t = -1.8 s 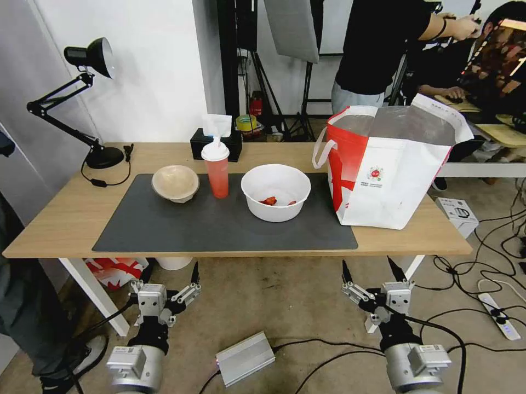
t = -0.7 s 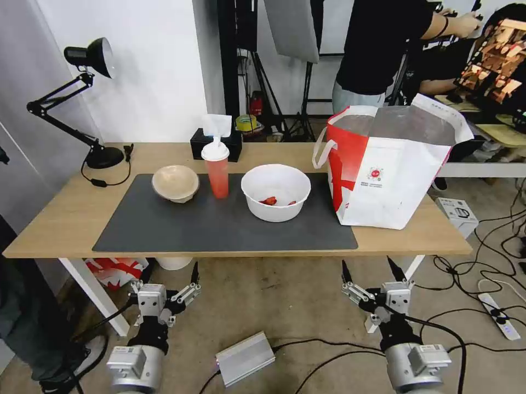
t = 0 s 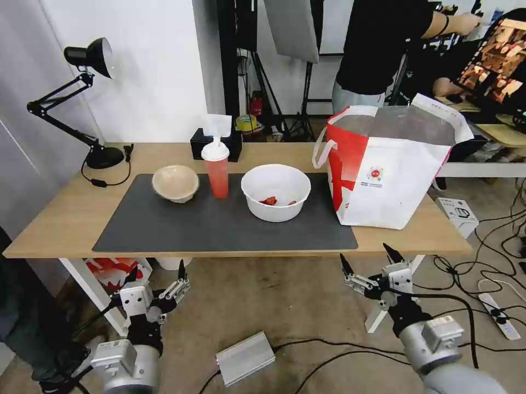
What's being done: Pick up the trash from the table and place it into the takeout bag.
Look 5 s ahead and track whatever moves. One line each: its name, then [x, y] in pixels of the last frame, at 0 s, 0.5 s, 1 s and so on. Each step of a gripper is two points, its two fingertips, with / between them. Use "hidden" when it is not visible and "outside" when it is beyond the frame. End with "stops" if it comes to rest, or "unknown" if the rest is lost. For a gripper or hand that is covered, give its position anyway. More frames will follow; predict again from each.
left gripper: [137, 265]/[182, 259] [127, 248]/[175, 242] [119, 234]/[170, 229] [132, 249]/[179, 243] [134, 251]/[180, 245] [135, 250]/[181, 245] [142, 247]/[187, 242] [144, 246]/[189, 242] [143, 246]/[188, 242] stops
right gripper: [340, 253]/[383, 243] [335, 243]/[377, 229] [330, 231]/[372, 213] [316, 213]/[355, 187] [304, 205]/[337, 175] [293, 207]/[321, 173] [298, 213]/[325, 180] [300, 216]/[326, 183] [294, 215]/[314, 181] [281, 217]/[293, 181] [266, 216]/[273, 179]

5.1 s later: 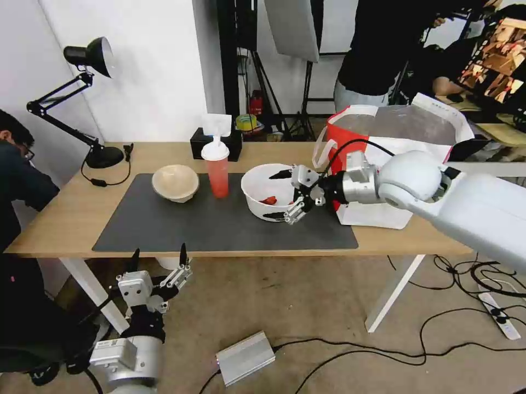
left gripper: [138, 248]/[183, 242] [137, 248]/[182, 242] [138, 250]/[184, 243] [140, 251]/[185, 245] [137, 251]/[183, 244] [135, 250]/[181, 243] [136, 251]/[182, 243] [139, 251]/[185, 244] [142, 251]/[187, 244] [145, 252]/[190, 244] [150, 252]/[193, 244]
right gripper: [263, 215]/[269, 178] [250, 199]/[259, 165] [252, 202]/[265, 173] [254, 206]/[270, 181] [259, 214]/[273, 190] [265, 219]/[276, 194] [267, 219]/[277, 194] [266, 217]/[277, 193] [266, 217]/[277, 193] [269, 222]/[279, 199] [269, 225]/[279, 202]

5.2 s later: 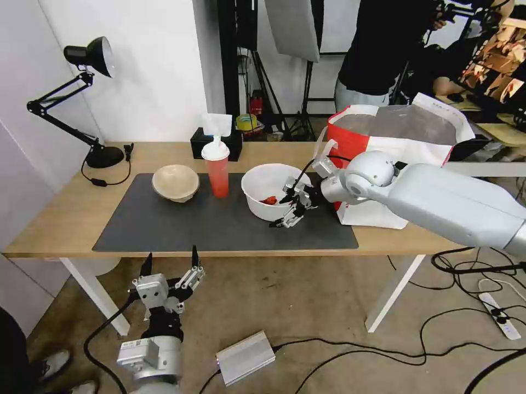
white plastic bowl with food scraps: [275, 192] [275, 192] [280, 192] [277, 192] [279, 192] [283, 187] [283, 176] [279, 168] [278, 157] [279, 140] [284, 122]
right gripper: [269, 225]/[279, 203] [269, 221]/[276, 205] [269, 216]/[275, 209] [269, 215]/[274, 209] [267, 209]/[272, 204] [266, 195]/[270, 191] [266, 180]/[270, 176] [262, 171]/[265, 168] [260, 160]/[264, 158] [263, 142]/[266, 139] [266, 124]/[270, 121]

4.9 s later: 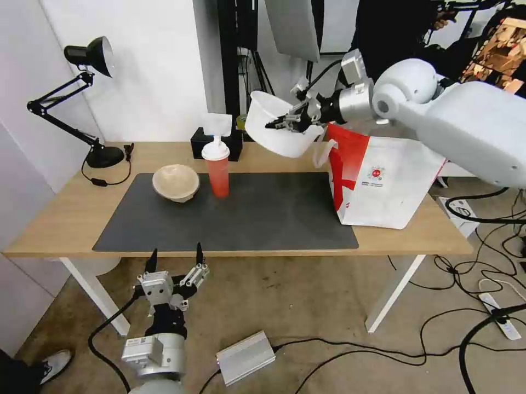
white plastic bowl with food scraps: [282, 125] [290, 112] [302, 102] [314, 95] [325, 86] [333, 74] [343, 76] [348, 89] [354, 98] [358, 105] [361, 115]
left gripper: [156, 248]/[199, 242] [155, 245]/[198, 240] [156, 248]/[199, 241] [159, 248]/[202, 242] [162, 249]/[204, 243] [163, 249]/[205, 244] [166, 251]/[208, 246] [166, 253]/[208, 248] stops
right gripper: [265, 126]/[268, 124] [274, 112]/[277, 110] [285, 101]/[288, 99] [299, 93]/[302, 90] [310, 83]/[314, 80] [318, 71]/[321, 68] [327, 72]/[330, 70] [334, 85]/[337, 83] [340, 96]/[343, 94] [343, 107]/[347, 105] [346, 114]/[349, 111]

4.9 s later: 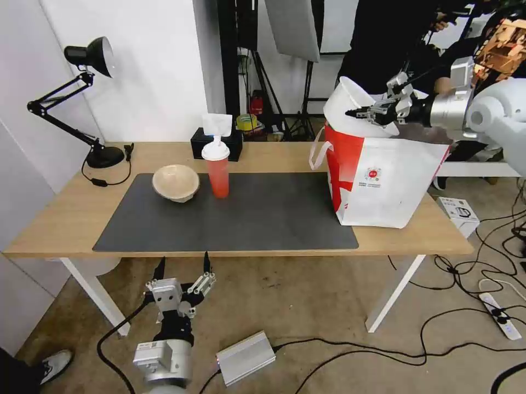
left gripper: [164, 256]/[206, 251] [166, 257]/[208, 252] [167, 257]/[209, 251] [166, 257]/[208, 252] [163, 257]/[206, 252] [161, 256]/[204, 250] [155, 259]/[198, 252] stops
right gripper: [345, 113]/[348, 111] [348, 115]/[353, 112] [346, 113]/[358, 103] [343, 110]/[366, 88] [336, 101]/[366, 75] [329, 99]/[364, 77] [323, 97]/[365, 86] [337, 116]/[383, 110] [345, 141]/[392, 136] [342, 180]/[388, 177] [338, 213]/[382, 212]

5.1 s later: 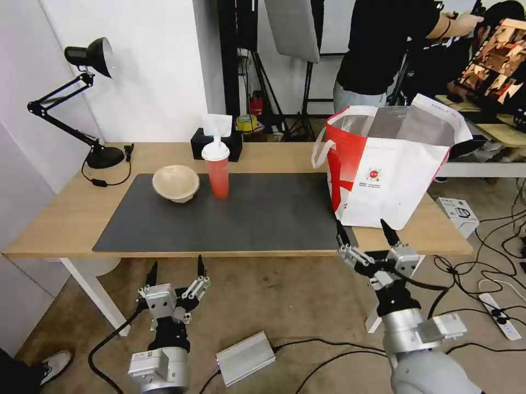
right gripper: [337, 219]/[381, 218] [335, 234]/[379, 233] [335, 249]/[378, 248] [336, 254]/[379, 253] [334, 254]/[377, 253] [329, 251]/[372, 248] [311, 238]/[352, 228] [291, 218]/[330, 203] [264, 206]/[300, 189] [243, 202]/[279, 186] [236, 199]/[270, 184]

